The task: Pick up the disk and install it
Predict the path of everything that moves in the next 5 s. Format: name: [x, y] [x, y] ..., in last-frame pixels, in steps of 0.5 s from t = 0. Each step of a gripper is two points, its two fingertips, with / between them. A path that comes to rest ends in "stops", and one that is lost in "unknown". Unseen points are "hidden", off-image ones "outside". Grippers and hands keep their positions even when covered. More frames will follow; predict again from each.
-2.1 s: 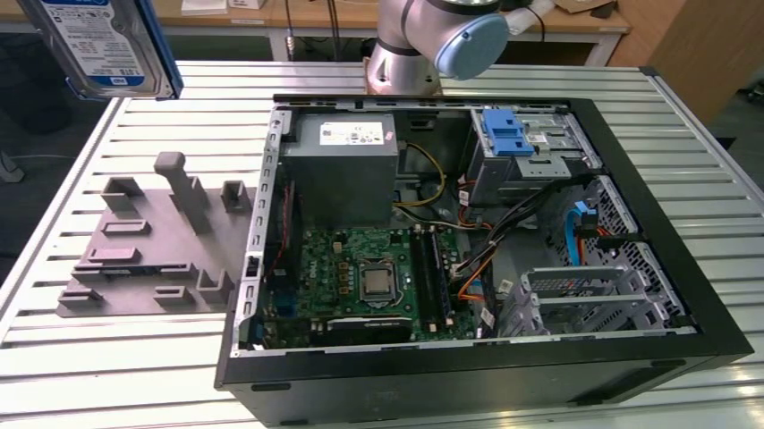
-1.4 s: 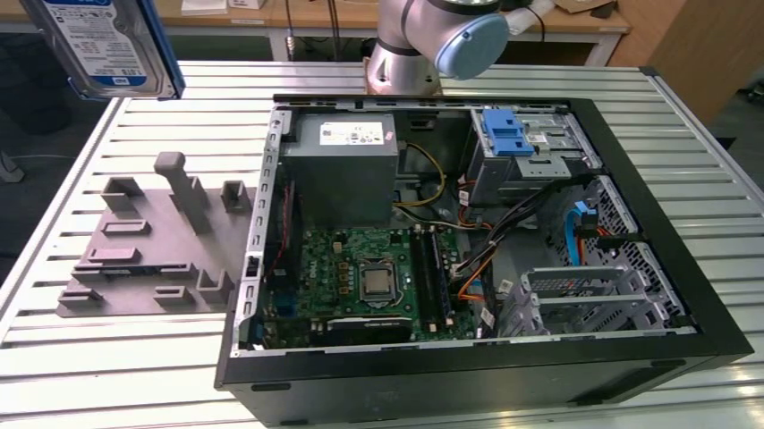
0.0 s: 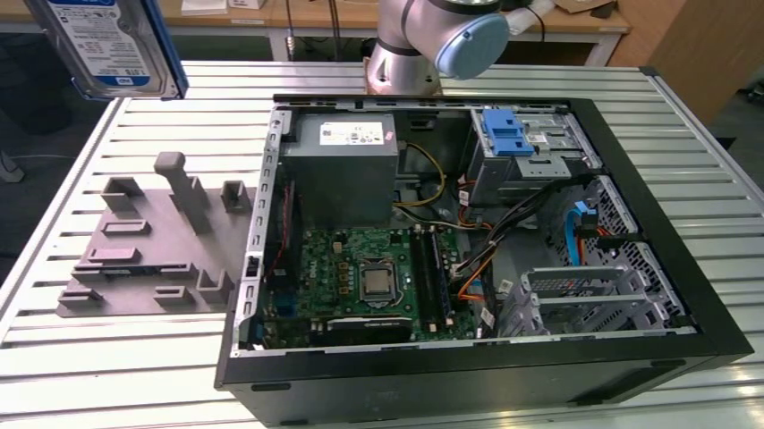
hard disk in blue caddy: [110, 39] [111, 39] [112, 39] [113, 39] [113, 39] [115, 39] [117, 39] [119, 39] [122, 39] stops
gripper: outside/[45, 4] outside/[47, 4] outside/[48, 4] outside/[49, 4] outside/[50, 4] outside/[51, 4] outside/[52, 4] outside/[54, 4] outside/[56, 4] outside/[61, 4] outside/[62, 4]

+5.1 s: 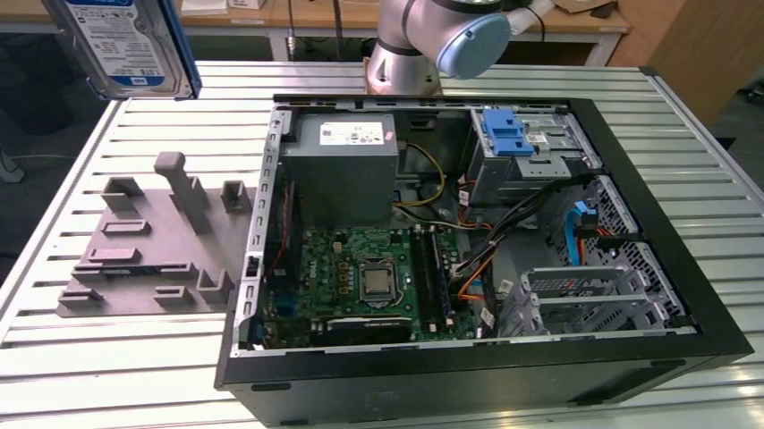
gripper: outside/[63, 4] outside/[64, 4] outside/[66, 4] outside/[67, 4] outside/[69, 4] outside/[70, 4] outside/[71, 4] outside/[73, 4] stops

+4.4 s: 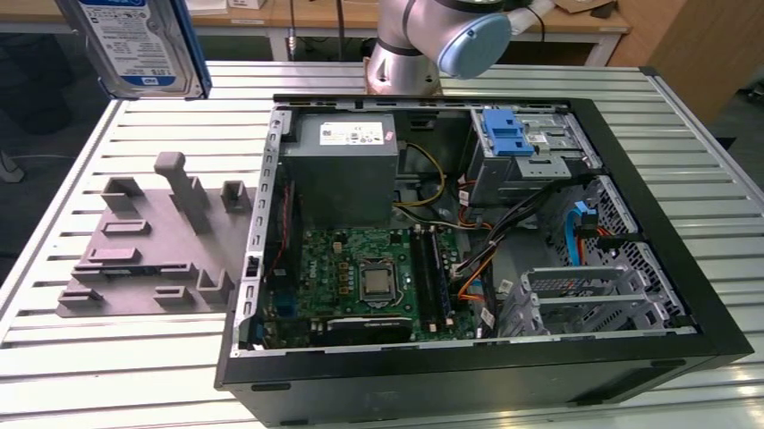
hard disk in blue caddy: [138, 39] [140, 39] [142, 39] [144, 39] [145, 39] [147, 39] [149, 39] stops
gripper: outside/[76, 4] outside/[78, 4] outside/[80, 4] outside/[82, 4] outside/[85, 4] outside/[86, 4] outside/[88, 4] outside/[91, 4] stops

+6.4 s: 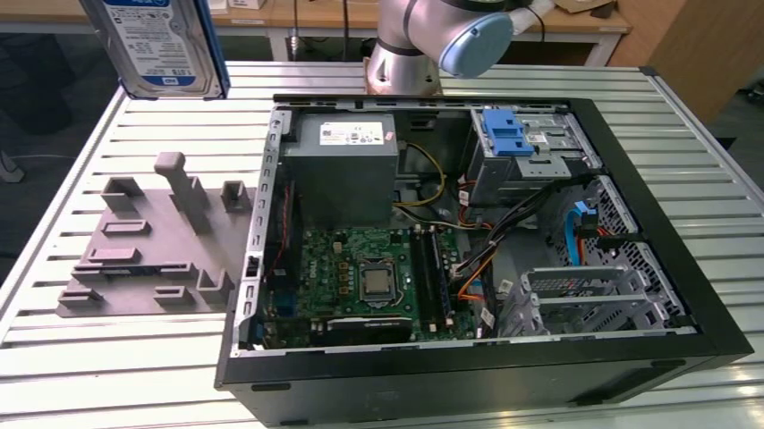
hard disk in blue caddy: [159, 39] [161, 39] [163, 39] [164, 39] [166, 39] [168, 39] [171, 39] [173, 39] [175, 39] stops
gripper: outside/[100, 4] outside/[102, 4] outside/[105, 4] outside/[106, 4] outside/[110, 4] outside/[112, 4] outside/[116, 4] outside/[118, 4] outside/[120, 4] outside/[121, 4] outside/[127, 4]

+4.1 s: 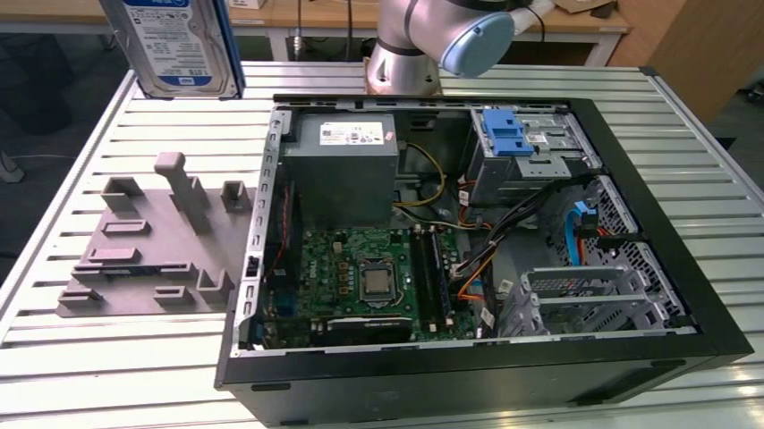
hard disk in blue caddy: [175, 39] [179, 39] [182, 39] [184, 39] [185, 40] [185, 40] [186, 40] [187, 40] [189, 40] stops
gripper: outside/[120, 4] outside/[121, 4] outside/[127, 4] outside/[129, 4] outside/[131, 5] outside/[133, 5] outside/[133, 5] outside/[133, 6] outside/[134, 8] outside/[139, 8] outside/[142, 8]

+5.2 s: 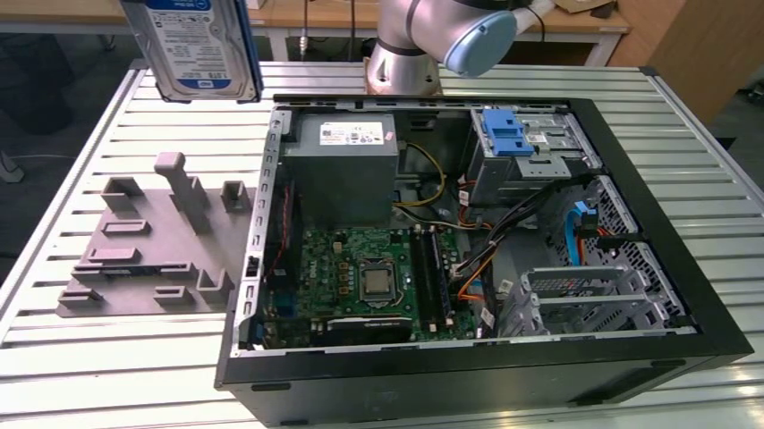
hard disk in blue caddy: [196, 42] [197, 42] [198, 42] [201, 42] [204, 42] [205, 42] [206, 42] [208, 42] [210, 42] stops
gripper: outside/[142, 8] outside/[144, 8] outside/[145, 8] outside/[146, 8] outside/[152, 8] outside/[153, 8] outside/[154, 8] outside/[156, 8] outside/[159, 8] stops

